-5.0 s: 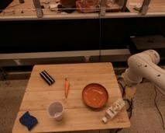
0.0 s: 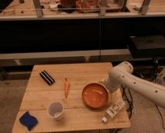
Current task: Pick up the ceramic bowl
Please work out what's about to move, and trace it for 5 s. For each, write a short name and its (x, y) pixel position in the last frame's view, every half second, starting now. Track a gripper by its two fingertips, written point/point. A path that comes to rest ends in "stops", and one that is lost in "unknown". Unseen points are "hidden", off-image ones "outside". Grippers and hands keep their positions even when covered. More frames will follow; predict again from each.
robot's right gripper: (110, 97)/(99, 82) (109, 97)/(97, 83) (109, 97)/(97, 83) (109, 97)/(97, 83) (109, 97)/(97, 83) (109, 97)/(97, 83) (109, 97)/(98, 83) (109, 97)/(97, 83) (109, 97)/(98, 83) (109, 97)/(98, 84) (109, 99)/(95, 89)

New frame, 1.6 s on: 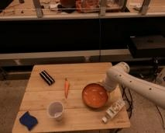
robot's right gripper: (108, 97)/(97, 83) (109, 97)/(97, 83) (109, 97)/(97, 83) (109, 97)/(98, 83) (109, 97)/(98, 83) (109, 97)/(98, 83) (109, 97)/(97, 84) (109, 99)/(94, 91) (109, 99)/(94, 89) (106, 98)/(95, 91) (105, 97)/(96, 91)

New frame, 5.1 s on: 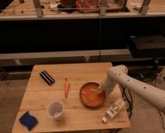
orange ceramic bowl: (93, 95) (91, 92) (90, 89) (89, 88) (88, 87) (88, 86) (88, 85) (87, 85) (87, 85) (87, 84) (87, 84)
robot's right gripper: (104, 96)/(96, 92) (102, 94)/(98, 92) (101, 94)/(97, 91) (101, 91)/(97, 89) (101, 90)/(97, 88) (101, 89)/(97, 87) (101, 87)/(96, 85) (100, 86)/(96, 84) (100, 85)/(96, 83) (100, 84)/(96, 83) (100, 84)/(95, 82)

